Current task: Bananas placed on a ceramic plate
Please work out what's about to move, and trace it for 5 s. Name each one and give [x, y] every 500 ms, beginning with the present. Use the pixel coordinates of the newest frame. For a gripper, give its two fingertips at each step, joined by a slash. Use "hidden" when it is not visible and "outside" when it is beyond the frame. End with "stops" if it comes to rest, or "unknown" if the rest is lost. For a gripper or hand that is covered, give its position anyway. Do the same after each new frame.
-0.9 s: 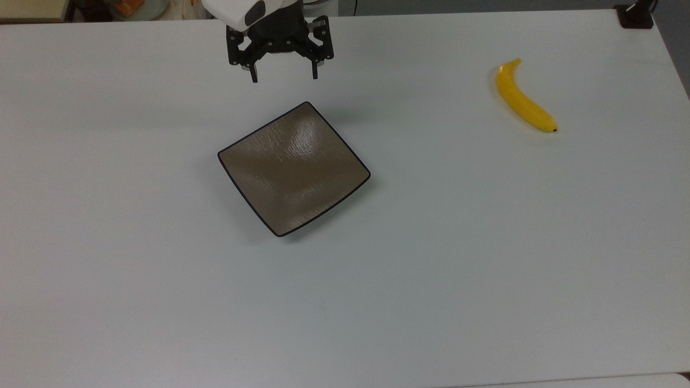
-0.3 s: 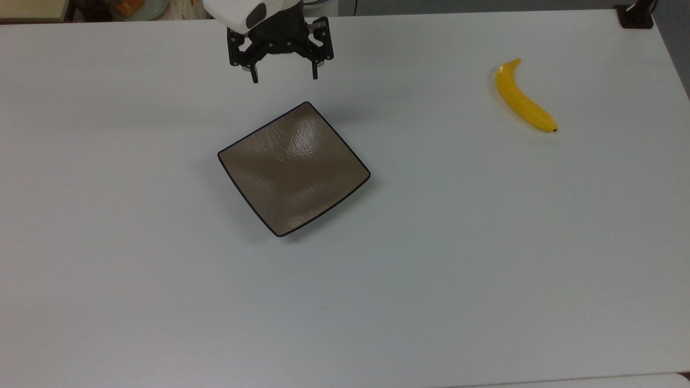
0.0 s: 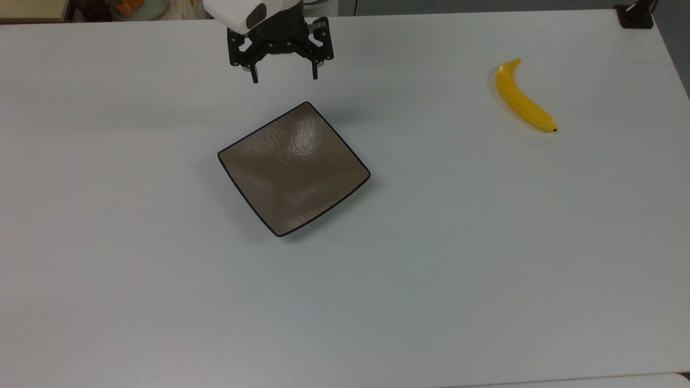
yellow banana: [521, 99] [521, 99] [521, 99] [521, 99] [521, 99] [521, 99] [521, 99] [528, 99] [530, 100] [524, 99] [489, 108]
gripper: [258, 80]/[312, 76] [269, 82]/[322, 77] [323, 81]/[374, 71] [407, 63]/[453, 49] [475, 55]/[515, 39] [495, 79]/[533, 63] [492, 92]/[527, 78] [506, 93]/[519, 88] [509, 95]/[522, 90] [502, 95]/[515, 90] [468, 98]/[482, 92]

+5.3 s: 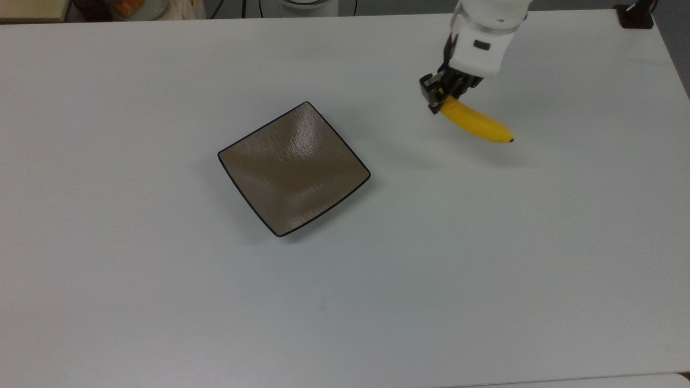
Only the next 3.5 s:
yellow banana: [466, 114] [390, 135] [329, 144] [297, 158] [287, 168] stops
gripper: [435, 110]/[449, 104] [365, 128]/[381, 122] [293, 136]/[310, 130] [258, 145]/[298, 134] [257, 143]/[308, 131] [263, 107]/[317, 99] [228, 57]/[285, 56] [219, 58]/[276, 58]

